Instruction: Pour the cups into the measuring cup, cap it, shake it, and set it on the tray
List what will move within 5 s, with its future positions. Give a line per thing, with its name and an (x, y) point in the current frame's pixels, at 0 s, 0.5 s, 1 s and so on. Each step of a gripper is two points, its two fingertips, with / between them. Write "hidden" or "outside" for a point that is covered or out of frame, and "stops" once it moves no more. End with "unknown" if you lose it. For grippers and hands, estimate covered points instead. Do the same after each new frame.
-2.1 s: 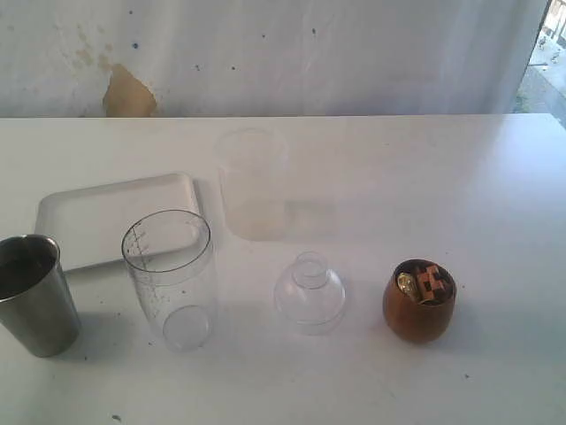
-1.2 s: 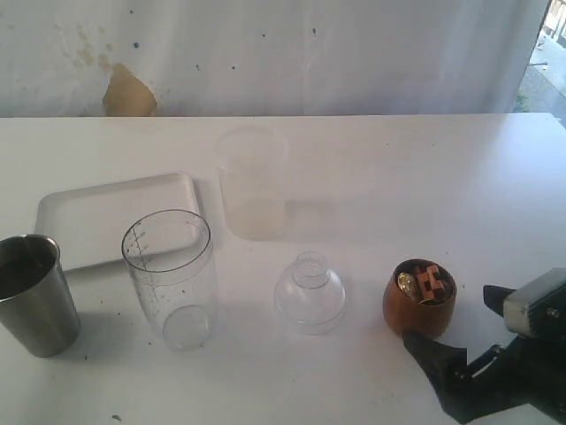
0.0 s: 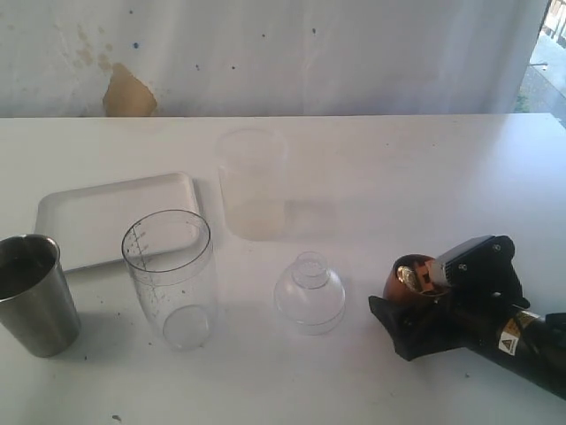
brown wooden cup: (417, 295) (338, 243) (260, 192) (198, 155) (199, 165) (190, 156) (178, 148) (170, 149) (160, 159) (168, 174) (165, 179)
brown blocks and gold coins: (421, 278) (339, 228) (257, 178) (189, 147) (168, 191) (160, 252) (188, 323) stops
robot's right gripper: (372, 303)/(429, 271) (371, 267)/(417, 242) (250, 134)/(305, 95) (172, 179)/(206, 119) (188, 190)/(187, 120) (204, 192)/(187, 126) (199, 181)/(168, 116) (206, 174)/(157, 122) (191, 168)/(136, 120) (201, 179)/(141, 143) (192, 173)/(129, 145)

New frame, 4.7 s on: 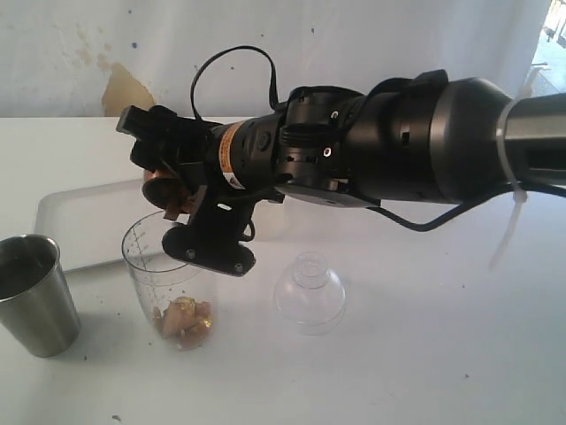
brown wooden cup: (170, 177) (162, 180) (164, 180) (155, 183) (264, 28) (306, 99) (348, 169) (350, 178) (352, 187) stops
robot's right gripper: (202, 175)/(139, 147) (192, 181)/(130, 152) (190, 179)/(125, 159) (185, 184)/(125, 151) (241, 67)/(290, 16) (347, 114)/(394, 99) (317, 181)/(353, 157) (316, 175)/(360, 149) (390, 45)/(410, 41) (494, 0)/(494, 0) outside

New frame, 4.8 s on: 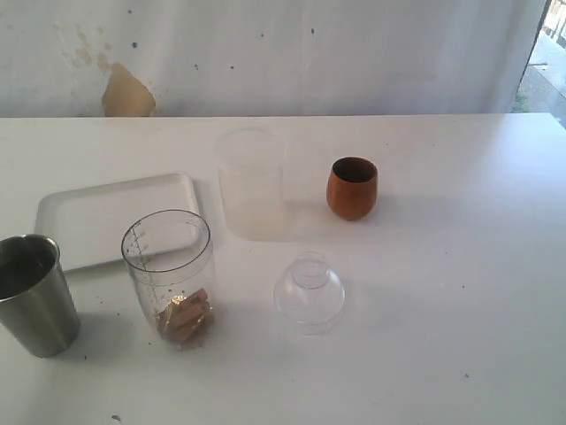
robot's left gripper: outside outside outside outside outside outside outside outside/(15, 277) outside/(62, 319) outside/(75, 324) (11, 310)/(87, 317)

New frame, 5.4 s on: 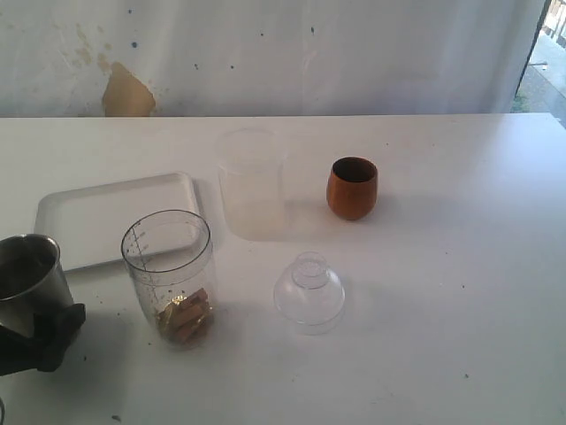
stainless steel cup: (31, 295) (31, 295) (39, 291) (47, 287) (59, 262) (77, 207) (99, 175) (123, 159) (148, 143) (151, 139) (143, 118)
robot's left gripper: (27, 306)/(100, 314) (28, 291)/(101, 303) (40, 287)/(110, 297) (66, 289)/(113, 301) (76, 271)/(122, 288) (87, 218)/(132, 233) (119, 153)/(157, 170) (161, 134)/(196, 160) (168, 141)/(200, 175) (176, 134)/(206, 172) (167, 109)/(199, 153)

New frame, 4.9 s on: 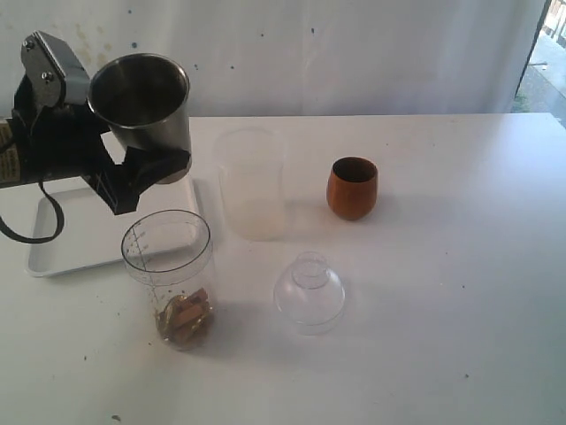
stainless steel cup: (143, 118) (144, 121) (146, 124) (147, 125) (147, 125) (143, 127) (138, 129) (137, 135) (138, 145) stops
robot's left gripper: (168, 112)/(200, 155) (163, 112)/(193, 160) (165, 114)/(193, 166) (166, 114)/(193, 167) (166, 114)/(193, 167) (166, 112)/(194, 164) (160, 118)/(182, 176) (160, 116)/(179, 179) (161, 115)/(172, 181) (152, 109)/(164, 174) (148, 103)/(157, 168)

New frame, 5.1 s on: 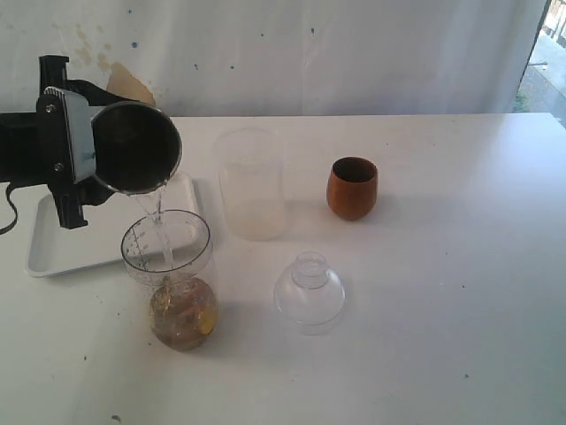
stainless steel cup: (135, 146) (137, 146) (117, 135) (68, 109) hidden hidden (0, 219) stops
robot's left gripper: (149, 103)/(157, 168) (155, 98)/(162, 164) (152, 97)/(166, 163) (110, 114)/(153, 134) outside/(2, 161) outside/(7, 215) outside/(25, 231) outside/(25, 224) outside/(13, 197) outside outside

